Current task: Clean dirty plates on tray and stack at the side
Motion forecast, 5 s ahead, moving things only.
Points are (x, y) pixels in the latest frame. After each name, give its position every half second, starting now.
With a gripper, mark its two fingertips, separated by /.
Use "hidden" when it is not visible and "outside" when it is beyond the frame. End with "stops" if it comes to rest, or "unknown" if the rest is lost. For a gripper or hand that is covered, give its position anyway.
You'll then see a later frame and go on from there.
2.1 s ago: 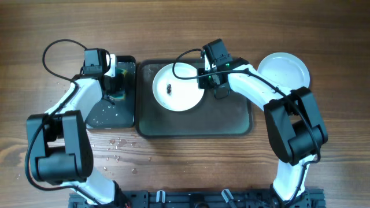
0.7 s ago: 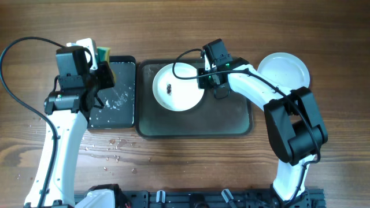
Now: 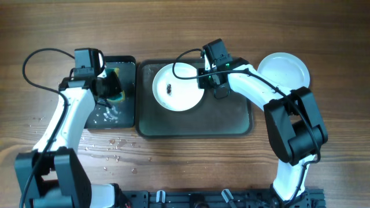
green and yellow sponge: (115, 85) (116, 86) (115, 83) (113, 79) (110, 76) (109, 72) (119, 73) (136, 77) (153, 80) (161, 82) (164, 83)
robot's left gripper: (113, 87)/(113, 87) (114, 88)/(114, 88) (114, 87)/(114, 87) (113, 82)/(113, 82) (107, 78)/(107, 78) (111, 77)/(111, 77) (107, 73)/(107, 73) (132, 72)/(132, 72) (156, 77)/(156, 77) (163, 85)/(163, 85) (166, 87)/(166, 87)

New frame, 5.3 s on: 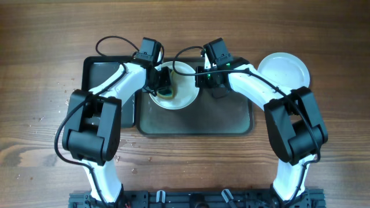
white plate: (174, 86) (175, 86) (170, 87) stops
green and yellow sponge: (165, 84) (168, 83) (166, 76) (162, 74) (162, 84) (177, 90) (168, 75) (161, 77) (162, 80) (165, 70) (143, 71)
robot's left gripper: (168, 86)/(168, 86) (174, 86)/(174, 86) (181, 74)/(181, 74) (162, 74)/(163, 74) (162, 88)/(163, 88) (180, 94)/(180, 94) (169, 71)/(169, 71) (161, 78)/(161, 78) (166, 83)/(166, 83) (181, 83)/(181, 83) (148, 71)/(148, 71)
robot's right gripper: (197, 81)/(198, 81) (197, 81)/(198, 81) (191, 85)/(191, 85) stops

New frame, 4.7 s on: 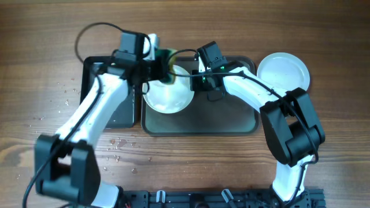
white plate: (168, 89) (168, 89) (169, 89) (169, 89) (169, 89) (168, 89) (169, 83) (167, 73) (147, 68) (122, 58) (109, 48)
green and yellow sponge: (166, 66) (127, 75) (98, 84) (102, 91) (106, 98) stops
robot's left gripper: (170, 70)/(170, 70) (125, 76)/(126, 75) (96, 84)/(96, 84) (105, 99)/(107, 99) (85, 82)/(107, 73) (51, 58)/(84, 44) stops
robot's right gripper: (192, 84)/(193, 84) (192, 84)/(193, 84) (192, 84)/(194, 84) (191, 84)/(194, 84) (189, 84)/(196, 84) (187, 86)/(193, 86) (191, 86)/(191, 86) (195, 76)/(195, 76) (171, 64)/(172, 64) (150, 51)/(151, 51) (134, 36)/(134, 36)

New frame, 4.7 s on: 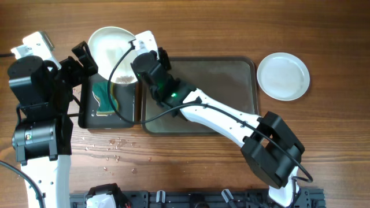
white plate: (116, 55) (104, 44) (99, 38) (109, 43) (171, 41) (249, 46) (283, 64) (284, 69) (284, 74) stops
robot's right gripper: (142, 46)/(143, 46) (127, 33)/(127, 33) (122, 23)/(122, 23) (138, 36)/(139, 35) (187, 34)/(187, 34) (281, 56)/(281, 56) (308, 80)/(308, 80) (301, 84)/(308, 90) (257, 77)/(266, 81) (199, 82)/(214, 81) (219, 93)/(236, 91)

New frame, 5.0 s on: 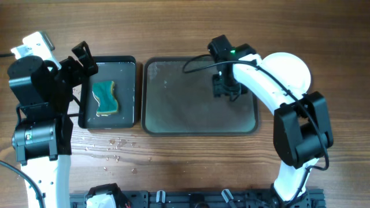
robot's right gripper: (219, 93)/(236, 91) (243, 92)/(259, 92) (244, 92)/(260, 92) (243, 98)/(258, 97) (240, 98)/(255, 97) (238, 97)/(252, 97) (238, 97)/(251, 96) (237, 72)/(251, 71) (217, 65)/(243, 64) (215, 60)/(240, 59) (215, 60)/(240, 59)

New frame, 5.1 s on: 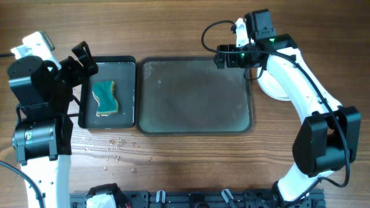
robot's left gripper: (51, 58)/(84, 44) (51, 58)/(84, 44) (51, 58)/(84, 44) (51, 58)/(84, 44) (51, 58)/(84, 44) (51, 58)/(84, 44) (51, 58)/(84, 44) (51, 58)/(84, 44) (52, 60)/(85, 46) (56, 102)/(90, 89) (83, 123)/(112, 115)
robot's right gripper: (215, 60)/(240, 59) (218, 56)/(244, 55) (269, 36)/(316, 19) (279, 108)/(323, 97) (280, 100)/(320, 95) (265, 104)/(296, 102) (261, 107)/(291, 105) stops

